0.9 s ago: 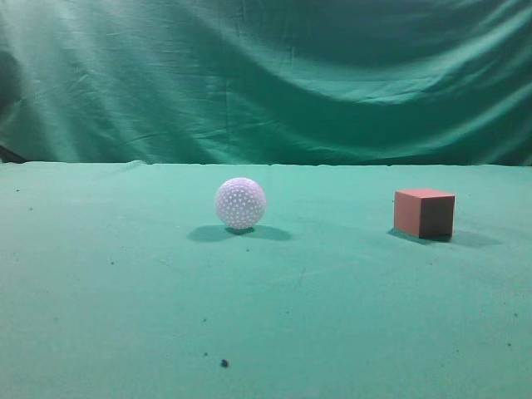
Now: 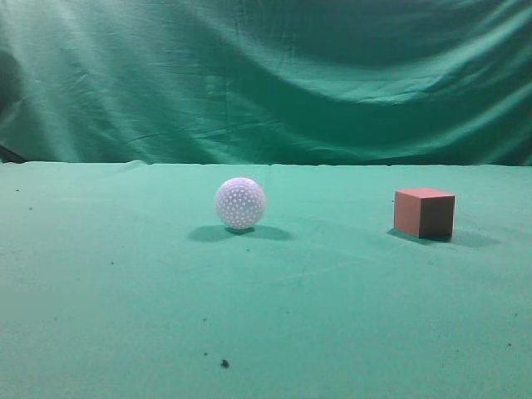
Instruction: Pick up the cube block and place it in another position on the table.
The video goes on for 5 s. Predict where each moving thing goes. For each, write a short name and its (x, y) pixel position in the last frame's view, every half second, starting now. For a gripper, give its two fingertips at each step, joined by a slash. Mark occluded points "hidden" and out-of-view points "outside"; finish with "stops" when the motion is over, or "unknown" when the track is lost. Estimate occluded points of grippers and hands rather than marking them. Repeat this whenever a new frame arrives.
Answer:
red cube block: (424, 213) (424, 213) (424, 213) (424, 213) (422, 209) (411, 187) (425, 151) (432, 163) (430, 180) stops
black robot gripper: outside outside outside outside (430, 123)/(494, 129) (403, 175)/(446, 173) (411, 162)/(444, 160) (414, 170)/(459, 169) (418, 170)/(471, 168) outside outside

